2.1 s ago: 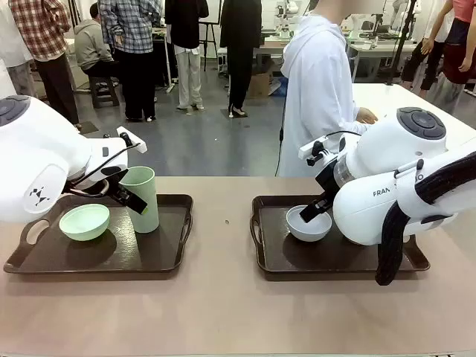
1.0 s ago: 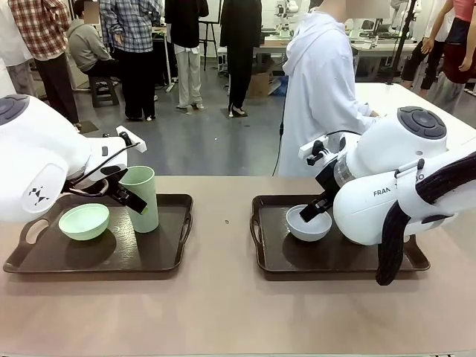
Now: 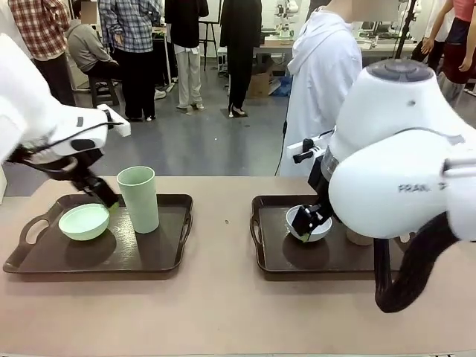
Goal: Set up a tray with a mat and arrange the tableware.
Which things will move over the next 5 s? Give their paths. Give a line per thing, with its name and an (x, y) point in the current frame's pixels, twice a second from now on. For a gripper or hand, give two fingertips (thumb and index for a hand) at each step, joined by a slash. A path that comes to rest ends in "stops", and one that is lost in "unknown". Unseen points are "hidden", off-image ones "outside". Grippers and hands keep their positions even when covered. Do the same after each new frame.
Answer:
teal cloth mat: hidden hidden hidden (377, 118) (364, 123) (333, 133) (308, 145) (302, 158) (306, 164) (310, 170) (311, 170)
hand on the left: outside outside outside (370, 106)/(372, 115) (352, 116)/(351, 124) (317, 125)/(315, 135) (286, 135)/(280, 144) (279, 148)/(271, 155) (283, 153)/(274, 158) (287, 157)/(277, 162) (288, 156)/(278, 161)
hand on the right: outside outside outside (375, 104)/(381, 109) (367, 112)/(372, 112) (341, 119)/(348, 119) (322, 132)/(332, 132) (322, 147)/(332, 149) (329, 153)/(339, 156) (336, 159)/(345, 163) (336, 158)/(346, 163)
robot's left gripper: (115, 208)/(88, 188) (79, 232)/(50, 211) (82, 222)/(53, 205) (63, 170)/(44, 176) (25, 168)/(9, 190) outside outside stops
robot's right gripper: (336, 220)/(303, 236) (348, 251)/(310, 266) (341, 241)/(303, 250) (396, 179)/(368, 160) (471, 243)/(458, 215) (473, 279)/(463, 248) outside outside stops

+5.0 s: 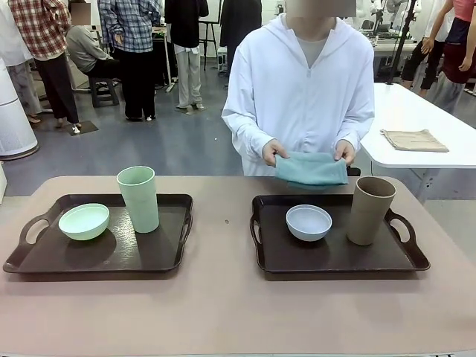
teal cloth mat: (311, 170) (303, 164) (300, 159) (298, 155) (298, 152) (306, 152) (303, 151) (301, 153) (311, 158) (321, 159) (323, 152)
hand on the left: (288, 156)/(278, 161) (280, 149)/(271, 155) (289, 140)/(281, 147) (301, 132)/(295, 138) (312, 126)/(309, 131) (318, 127)/(313, 132) (311, 122)/(302, 131) (302, 127)/(293, 134) (282, 137)/(276, 144) (265, 144)/(263, 151) (266, 141)/(262, 149)
hand on the right: (336, 158)/(346, 163) (329, 152)/(338, 156) (322, 140)/(331, 146) (315, 126)/(323, 135) (312, 117)/(318, 127) (319, 123)/(325, 129) (314, 118)/(320, 127) (320, 124)/(326, 132) (341, 132)/(349, 136) (361, 139)/(370, 140) (369, 142)/(379, 144)
robot's left gripper: outside outside outside (16, 162)/outside (100, 137)/(65, 156) (172, 157)/(131, 163) (179, 159)/(138, 165) (210, 157)/(171, 160) (242, 163)/(204, 163) (269, 173)/(231, 172) (270, 171)/(232, 170)
robot's right gripper: outside outside outside outside (470, 227)/(458, 224) (455, 225)/(461, 228) (456, 224)/(463, 227) (428, 188)/(431, 192) (425, 195)/(439, 210) (421, 191)/(439, 209) (420, 190)/(438, 208)

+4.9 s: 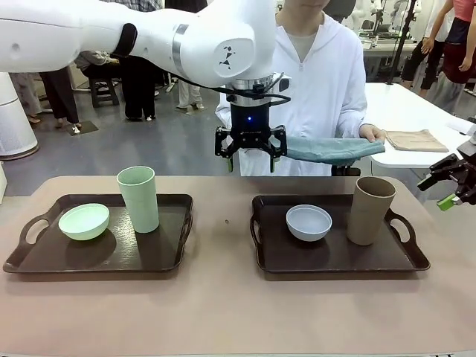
teal cloth mat: (324, 150) (320, 162) (317, 164) (314, 165) (312, 167) (312, 167) (317, 164) (315, 164) stops
hand on the left: (264, 140)/(260, 147) (274, 147)/(271, 154) outside outside outside outside outside outside outside outside outside
hand on the right: (373, 141)/(382, 142) (355, 149)/(364, 150) (342, 142)/(349, 145) (329, 135)/(334, 140) (318, 130)/(322, 136) (323, 123)/(326, 131) (329, 130)/(335, 133) (329, 131)/(334, 134) (323, 125)/(326, 132) (316, 121)/(320, 129) (318, 122)/(321, 130)
robot's left gripper: (271, 172)/(233, 171) (282, 178)/(244, 177) (306, 188)/(269, 182) (305, 199)/(270, 191) (304, 200)/(270, 193) (305, 209)/(272, 202) (304, 218)/(272, 210) (307, 219)/(274, 214) (306, 221)/(273, 216) (298, 223)/(281, 223) (295, 223)/(288, 223)
robot's right gripper: (420, 191)/(438, 208) (403, 184)/(422, 207) (395, 191)/(411, 212) (374, 190)/(390, 210) (366, 195)/(382, 214) (356, 202)/(374, 220) (353, 210)/(371, 228) (354, 209)/(371, 227) (353, 210)/(371, 228) (351, 221)/(359, 230) (351, 221)/(357, 228)

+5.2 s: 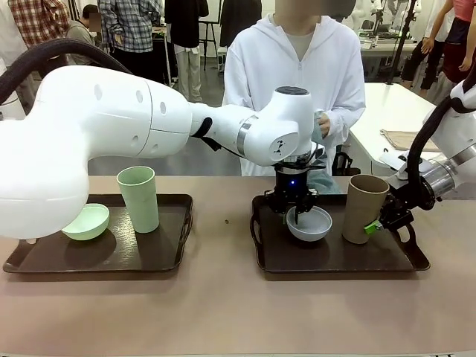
pale blue bowl: (309, 222) (311, 218) (306, 207) (307, 177) (308, 171) stops
tall brown cup: (364, 208) (368, 204) (388, 178) (404, 157) (408, 152) (409, 151) (408, 151) (408, 151) (408, 151) (408, 151) (403, 158)
teal cloth mat: (315, 159) (316, 158) (320, 148) (329, 128) (324, 158) (326, 197) (338, 227) (341, 243) stops
hand on the left: outside outside outside (252, 87)/(250, 94) (252, 131)/(250, 138) (254, 193)/(256, 203) (263, 227)/(262, 249) (260, 213)/(256, 233) (256, 187)/(250, 194) (242, 180)/(237, 185) (231, 177)/(226, 182)
hand on the right: (318, 122)/(322, 131) (335, 123)/(337, 131) (368, 121)/(371, 128) (391, 87)/(391, 95) (392, 130)/(395, 138) (422, 192)/(426, 199) (433, 228)/(443, 243) (400, 216)/(412, 230) (376, 182)/(383, 189) (352, 174)/(356, 179) (335, 172)/(338, 176)
robot's left gripper: (292, 223)/(290, 223) (291, 221)/(289, 221) (283, 210)/(281, 210) (279, 172)/(277, 172) stops
robot's right gripper: (353, 224)/(354, 226) (353, 220)/(359, 228) (368, 190)/(389, 207) (383, 165)/(409, 183) stops

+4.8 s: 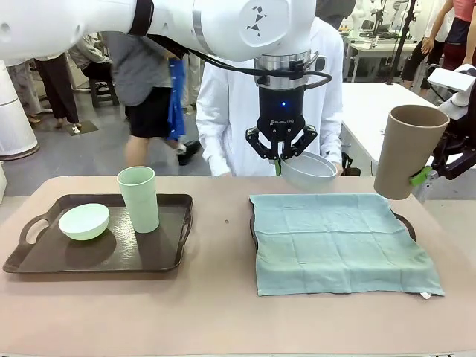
pale blue bowl: (309, 171) (307, 177) (299, 208) (301, 207) (305, 206) (306, 210) (308, 215) (309, 220) stops
tall brown cup: (408, 151) (396, 169) (378, 187) (376, 191) (374, 195) (371, 201) (369, 207) (367, 211) stops
hand on the left: (231, 177)/(226, 182) outside outside outside outside outside outside (381, 132)/(377, 138) (409, 133)/(409, 141) (431, 135)/(434, 144) (431, 141)/(434, 149)
hand on the right: (335, 172)/(338, 176) outside outside outside (313, 168)/(316, 171) (330, 146)/(329, 151) (346, 125)/(343, 130) (363, 109)/(358, 115) (379, 118)/(380, 122) (394, 125)/(400, 128) (406, 127)/(412, 129)
robot's left gripper: (281, 173)/(279, 174) (281, 180)/(279, 181) (277, 209)/(275, 209) (278, 210)/(276, 210) (285, 207)/(283, 207) (288, 218)/(286, 218) (289, 220)/(288, 220) (289, 225)/(288, 225) (301, 224)/(271, 227) (297, 220)/(271, 222) (289, 203)/(258, 203)
robot's right gripper: (383, 164)/(409, 183) (374, 180)/(396, 197) (360, 196)/(380, 212) (359, 200)/(378, 215) (356, 208)/(375, 222) (355, 211)/(375, 226) (351, 217)/(371, 233) (351, 218)/(370, 235) (352, 217)/(374, 238) (369, 212)/(388, 230) (408, 201)/(419, 215)

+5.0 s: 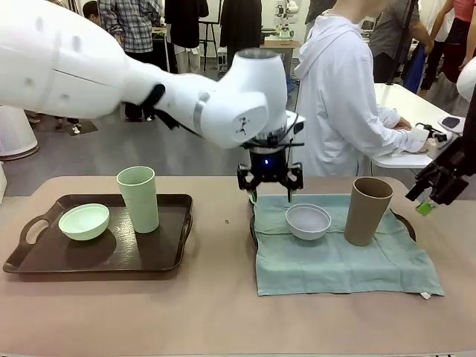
beige cloth mat: (414, 141) (402, 126) (384, 109) (373, 120) (353, 131) (293, 138) (230, 139) (179, 139) (147, 145) (120, 152) (112, 154)
hand on the left: (431, 141)/(434, 149) (421, 128)/(422, 135) (396, 106)/(398, 112) (374, 117)/(374, 125) (344, 127)/(343, 136) (278, 130)/(278, 140) (214, 127)/(208, 134) (170, 123)/(166, 127) (140, 127)/(135, 129) (107, 137)/(100, 139) (88, 142)/(80, 145)
hand on the right: (406, 127)/(412, 129) (399, 118)/(406, 119) (384, 98)/(390, 100) (375, 110)/(380, 112) (358, 121)/(363, 123) (303, 129)/(311, 133) (245, 134)/(251, 142) (192, 138)/(195, 147) (159, 150)/(161, 160) (138, 155)/(142, 164) (139, 150)/(146, 158)
robot's left gripper: (289, 203)/(258, 203) (272, 163)/(236, 156) (251, 137)/(213, 129) (253, 139)/(215, 131) (253, 139)/(215, 131) (258, 141)/(219, 134) (161, 158)/(128, 159) (106, 168)/(70, 166) (94, 148)/(63, 155) outside outside
robot's right gripper: (408, 201)/(419, 215) (392, 166)/(387, 172) (419, 135)/(395, 146) (420, 133)/(396, 144) (420, 133)/(395, 144) (421, 134)/(396, 145) outside/(449, 183) outside/(473, 186) outside outside outside

